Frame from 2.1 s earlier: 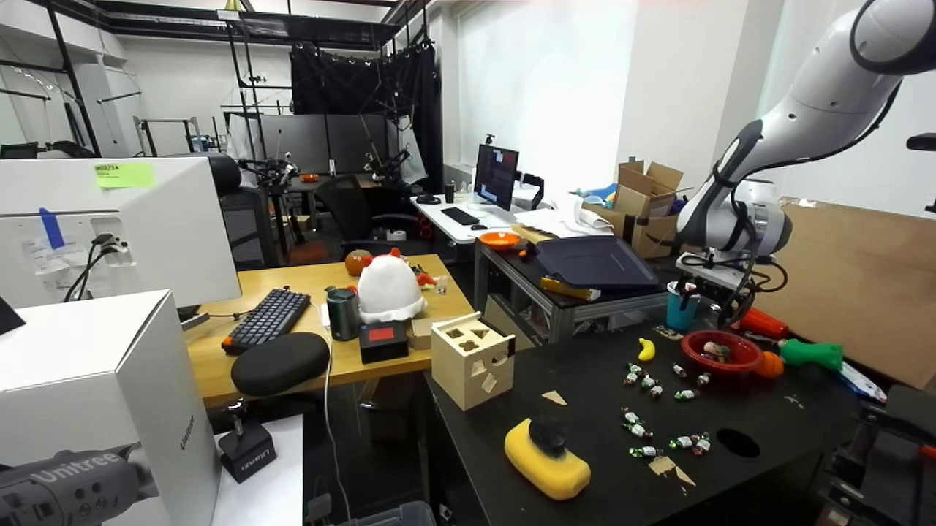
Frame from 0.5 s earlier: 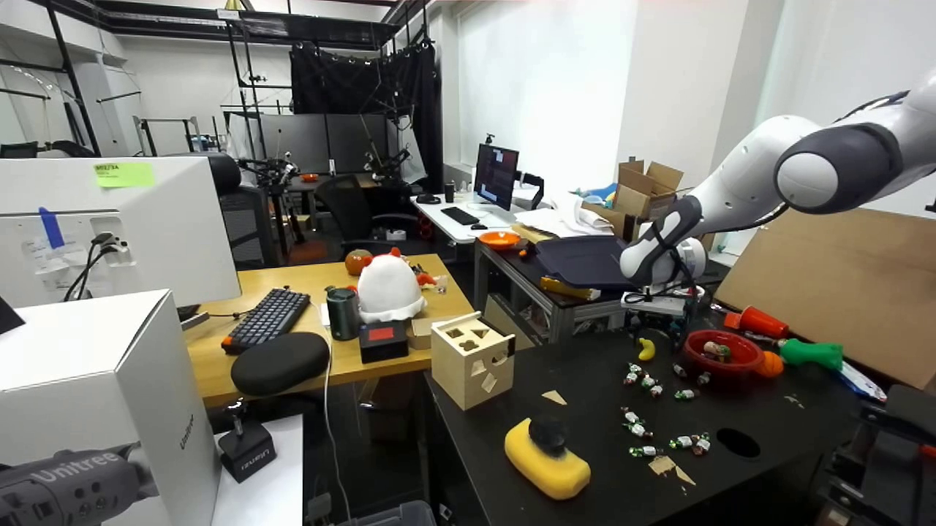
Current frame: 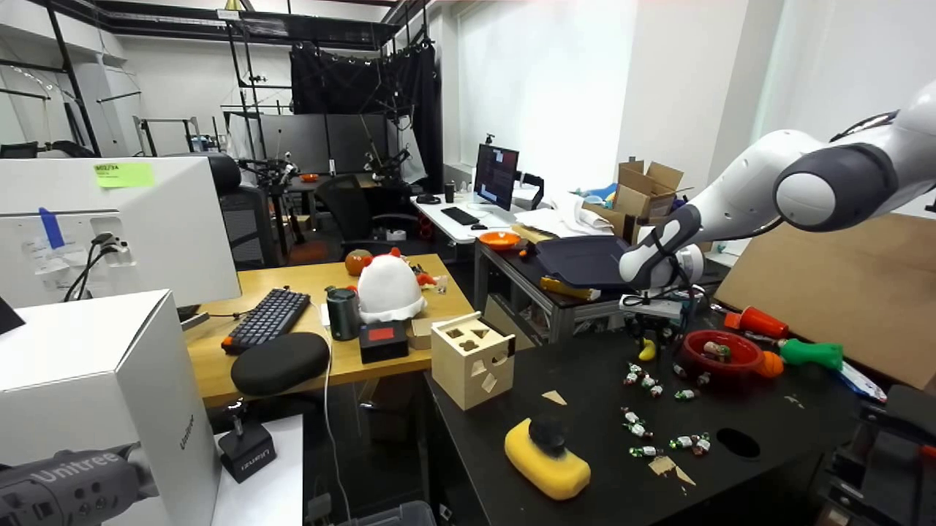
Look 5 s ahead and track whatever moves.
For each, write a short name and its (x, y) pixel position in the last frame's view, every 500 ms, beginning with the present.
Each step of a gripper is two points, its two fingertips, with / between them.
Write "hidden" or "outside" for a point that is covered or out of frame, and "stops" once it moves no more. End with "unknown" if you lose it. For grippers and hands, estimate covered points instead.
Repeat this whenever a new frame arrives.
yellow toy banana: (646, 349) (656, 346) (680, 340) (698, 333) (724, 338) (726, 342) (728, 347) stops
gripper: (659, 355)/(642, 351) (663, 351)/(652, 349) (689, 346)/(678, 342) (706, 340)/(695, 334) (734, 345)/(723, 338) (722, 363)/(691, 351) (657, 387)/(617, 381) (652, 378)/(614, 376) (649, 379)/(615, 380) (648, 379)/(615, 380) (639, 355)/(605, 352)

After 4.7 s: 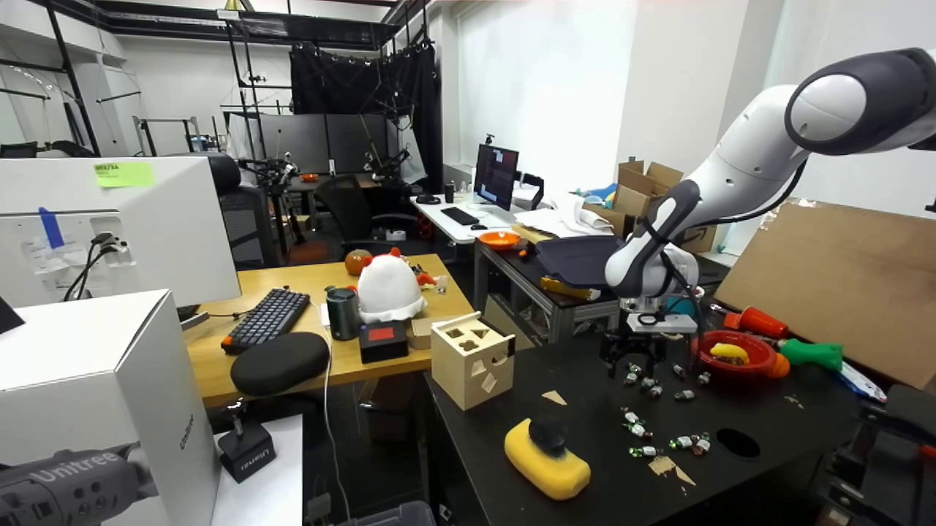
green and white wrapped candy: (635, 368) (635, 368) (635, 368) (635, 368) (635, 368) (635, 368) (634, 368) (633, 366) (651, 355) (682, 330) (713, 322)
gripper: (647, 376)/(613, 377) (636, 345)/(601, 341) (632, 353)/(597, 346) (653, 360)/(616, 351) (656, 357)/(620, 350) (656, 365)/(620, 360) (649, 372)/(617, 370) (636, 369)/(622, 368) (656, 357)/(651, 356) (686, 335)/(681, 333) (720, 324)/(715, 322)

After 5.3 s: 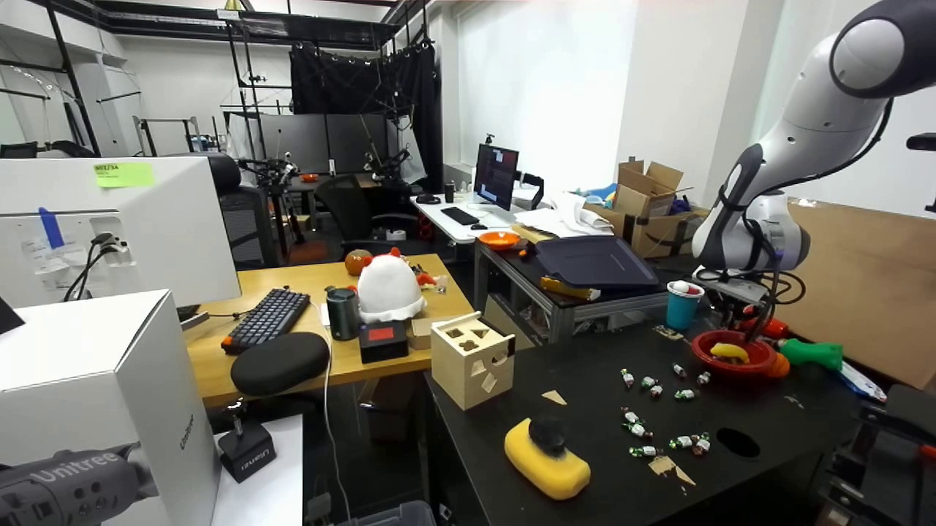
gripper: (732, 327)/(726, 324) (740, 337)/(735, 335) (747, 343)/(723, 331) (734, 337)/(698, 321) (687, 334)/(651, 319) (678, 352)/(640, 336) (678, 377)/(638, 362) (672, 391)/(632, 376) (673, 399)/(635, 383) (670, 400)/(636, 382) (673, 396)/(641, 378)

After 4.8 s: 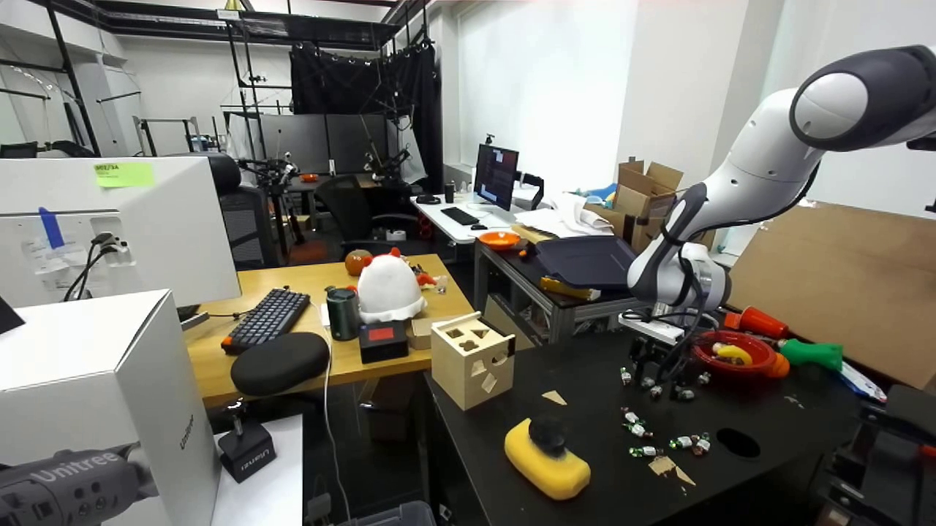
green and white wrapped candy: (648, 381) (648, 381) (648, 381) (667, 366) (687, 350) (706, 336) (722, 335) (720, 338) (716, 341) stops
green and white wrapped candy: (655, 390) (655, 390) (648, 386) (667, 370) (686, 354) (705, 339) (722, 338) (720, 341) (715, 345) stops
gripper: (672, 398)/(640, 380) (666, 392)/(645, 380) (656, 387)/(649, 382) (659, 379)/(651, 374) (680, 350)/(674, 344) (714, 342)/(708, 336) (734, 341)/(728, 335) (742, 338)/(735, 327) (745, 343)/(729, 319) (738, 347)/(721, 322) (733, 360)/(713, 336)

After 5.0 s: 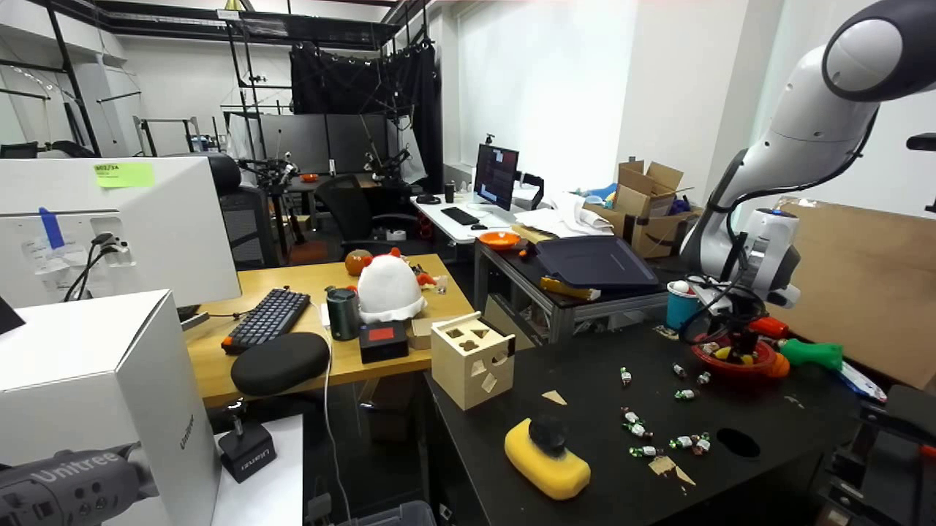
gripper: (733, 360)/(713, 336) (727, 372)/(708, 347) (737, 382)/(722, 357) (751, 378)/(738, 354) (746, 380)/(734, 355) (739, 380)/(729, 355) (732, 375)/(723, 350) (712, 369)/(704, 344) (717, 370)/(708, 345) (724, 375)/(715, 350) (722, 376)/(715, 358)

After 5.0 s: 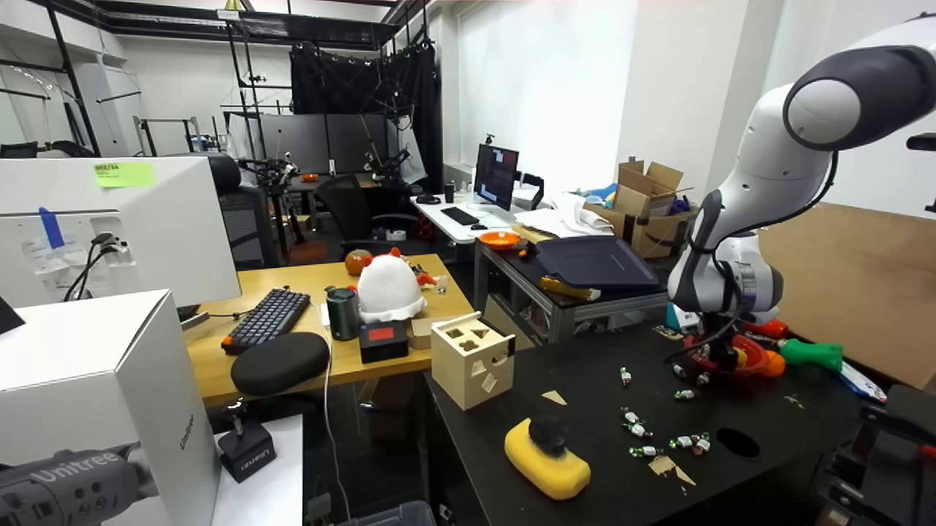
yellow toy banana: (730, 355) (713, 351) (701, 344) (685, 341) stops
red bowl: (725, 357) (714, 347) (705, 342) (684, 339) (681, 340) stops
green and white wrapped candy: (702, 349) hidden hidden hidden hidden hidden (667, 338) (667, 338) hidden hidden hidden
green and white wrapped candy: (703, 352) hidden hidden hidden hidden hidden (661, 340) (661, 340) (661, 340) hidden hidden
gripper: (722, 376)/(715, 358) (717, 368)/(715, 362) (708, 356)/(707, 352) (687, 354)/(685, 350) (688, 358)/(684, 350) (699, 368)/(688, 345) (704, 353)/(685, 326) (672, 333)/(646, 305) (662, 354)/(627, 332) (657, 356)/(620, 345) (643, 356)/(607, 349)

